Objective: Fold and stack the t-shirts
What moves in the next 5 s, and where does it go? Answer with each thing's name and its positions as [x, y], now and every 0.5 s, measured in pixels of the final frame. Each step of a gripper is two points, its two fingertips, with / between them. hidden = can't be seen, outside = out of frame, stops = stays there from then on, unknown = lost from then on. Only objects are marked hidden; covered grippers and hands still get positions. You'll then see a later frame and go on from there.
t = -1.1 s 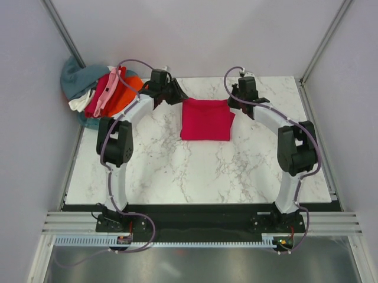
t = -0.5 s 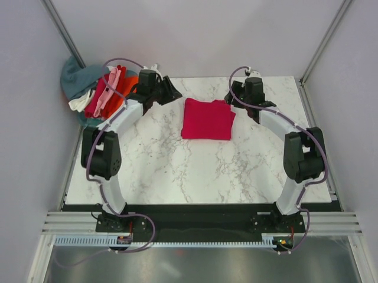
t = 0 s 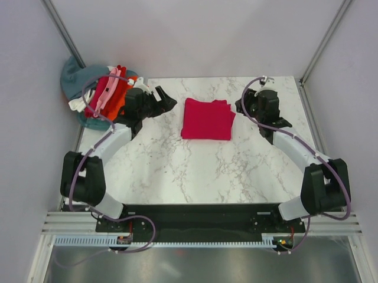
folded crimson t-shirt: [207, 119] [207, 119] [207, 119] [218, 118] [260, 113] [267, 112] [268, 112] [271, 113] stops
robot's left gripper: [162, 107]/[176, 102] [172, 113]/[181, 109] [179, 110]/[185, 108] [178, 113]/[184, 110] [179, 113]/[185, 111] [178, 113]/[185, 111] [176, 114]/[183, 111] [175, 116]/[183, 114] [173, 118]/[181, 115] [173, 142]/[181, 141] [158, 166]/[172, 166]
robot's right gripper: [237, 103]/[245, 104] [228, 120]/[235, 122] [226, 114]/[230, 115] [238, 115]/[238, 115] [287, 104]/[289, 105] [254, 95]/[261, 98] [241, 110]/[247, 112] [245, 121]/[250, 123] [246, 120]/[254, 122] [244, 137]/[253, 138] [246, 154]/[255, 156]

